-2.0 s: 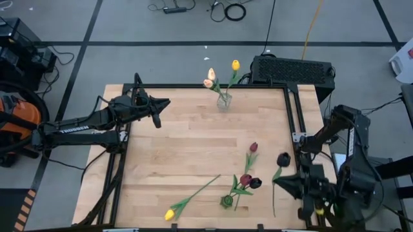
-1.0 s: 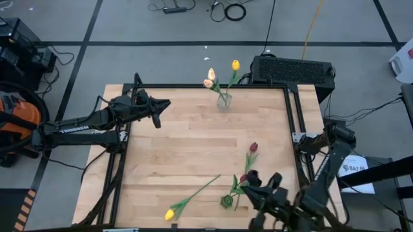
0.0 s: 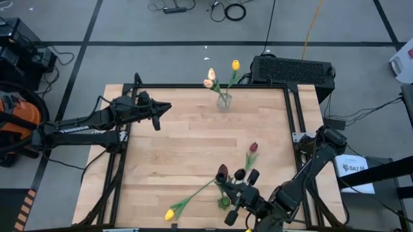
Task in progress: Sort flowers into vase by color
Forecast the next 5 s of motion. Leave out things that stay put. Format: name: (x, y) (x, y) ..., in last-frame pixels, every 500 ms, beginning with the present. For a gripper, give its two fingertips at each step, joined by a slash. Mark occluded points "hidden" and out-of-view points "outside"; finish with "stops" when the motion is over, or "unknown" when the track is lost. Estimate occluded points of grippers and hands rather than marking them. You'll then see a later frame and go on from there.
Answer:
black tulip: (221, 185) (221, 187) (220, 188) (219, 190) (215, 192) (206, 196) stops
robot's left gripper: (171, 103)/(171, 105) (171, 103)/(171, 105) (171, 103)/(171, 105) (171, 103)/(171, 105) (171, 103)/(171, 105) (171, 104)/(172, 106) (173, 108)/(173, 110) (173, 117)/(174, 119) (181, 143)/(181, 144) (183, 163)/(183, 164) (186, 168)/(188, 168)
robot's right gripper: (220, 182)/(220, 182) (220, 182)/(220, 182) (221, 190)/(223, 185) (228, 196)/(229, 192) (231, 203)/(232, 199) (255, 207)/(256, 205) (266, 160)/(266, 160) (268, 133)/(268, 133) (267, 133)/(267, 133) stops

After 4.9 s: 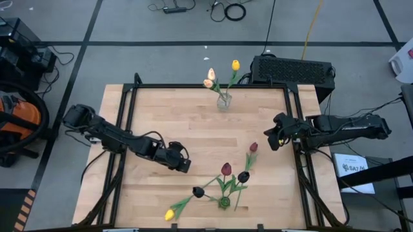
yellow tulip: (187, 202) (187, 202) (187, 202) (187, 202) (187, 202) (187, 202) (187, 202) (186, 201) (182, 190) (177, 169) (179, 146)
robot's left gripper: (187, 167)/(188, 168) (185, 170)/(188, 172) (185, 177)/(186, 178) (188, 183)/(189, 184) (191, 179)/(193, 180) (191, 180)/(196, 184) (190, 194)/(194, 199) (185, 193)/(188, 199) (185, 192)/(185, 193) (168, 172)/(168, 172) (179, 143)/(179, 143)

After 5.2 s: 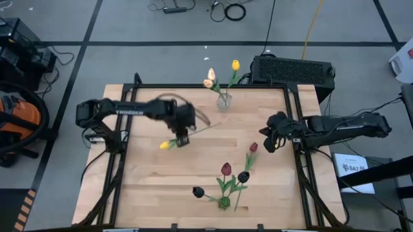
yellow tulip: (184, 137) (188, 133) (185, 117) (190, 106) (195, 95) (195, 98) (196, 101) (194, 106) (194, 107) (207, 99) (257, 80)
robot's left gripper: (186, 136)/(186, 136) (192, 130)/(192, 130) (189, 113)/(189, 113) (197, 87)/(197, 87) (197, 87)/(197, 87) (197, 87)/(197, 87) (198, 93)/(198, 93) (198, 98)/(198, 98) (198, 96)/(198, 96) (197, 90)/(198, 93) (169, 76)/(171, 81)
robot's right gripper: (259, 131)/(259, 131) (254, 109)/(254, 109) (252, 88)/(252, 88) (233, 75)/(233, 75) (211, 91)/(211, 90) (208, 90)/(206, 85) (202, 88)/(201, 86) (202, 87)/(201, 86) (203, 88)/(202, 88) (214, 87)/(214, 87) (271, 87)/(271, 87)

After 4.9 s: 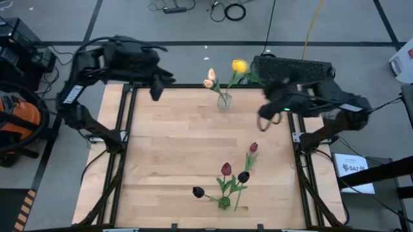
yellow tulip: (254, 78) (271, 87) (259, 81) (249, 74) (241, 67) (234, 66) (230, 69) (229, 73) (231, 77) (233, 84) (230, 91)
robot's left gripper: (173, 75)/(176, 80) (166, 83)/(168, 88) (173, 94)/(175, 99) (172, 96)/(173, 101) (172, 98)/(173, 102) (172, 102)/(173, 106) stops
robot's right gripper: (262, 86)/(262, 86) (265, 101)/(265, 101) (248, 95)/(248, 95) (237, 89)/(237, 88) (230, 79)/(230, 79) (226, 74)/(226, 74) (223, 78)/(223, 78) (223, 79)/(223, 79) (223, 83)/(225, 80) (226, 91)/(230, 86) (228, 100)/(231, 95)

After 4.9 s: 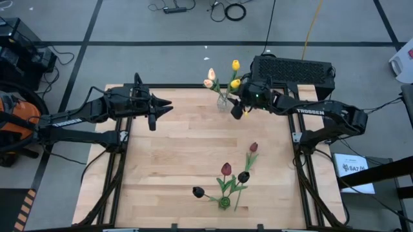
robot's left gripper: (172, 102)/(173, 107) (173, 105)/(173, 110) (173, 105)/(174, 109) (172, 104)/(173, 109) (169, 106)/(170, 112) (165, 122)/(165, 127) (166, 134)/(165, 139) (163, 132)/(163, 138) (162, 128)/(162, 133) stops
robot's right gripper: (227, 98)/(230, 93) (239, 102)/(242, 98) (255, 120)/(257, 119) (262, 138)/(262, 138) (265, 156)/(265, 156) (262, 159)/(262, 159) (256, 165)/(257, 165) (256, 166)/(256, 166) (255, 165)/(256, 165) (253, 164)/(256, 165) (246, 164)/(252, 166)

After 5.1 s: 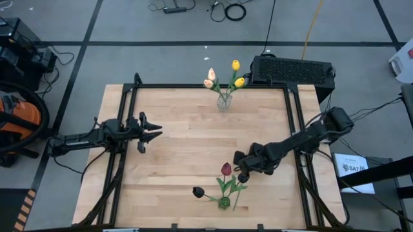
dark red tulip: (247, 170) (248, 171) (265, 141) (268, 156) (271, 170) (265, 182) (245, 192) (235, 191) (231, 191) (229, 193) (228, 198)
robot's right gripper: (243, 165)/(250, 167) (250, 164)/(251, 165) (264, 141)/(264, 141) (271, 149)/(271, 149) (275, 163)/(275, 163) (257, 187)/(257, 187) (240, 194)/(240, 194) (230, 188)/(230, 188) (228, 189)/(228, 189) (226, 191)/(226, 191) (224, 197)/(225, 196)

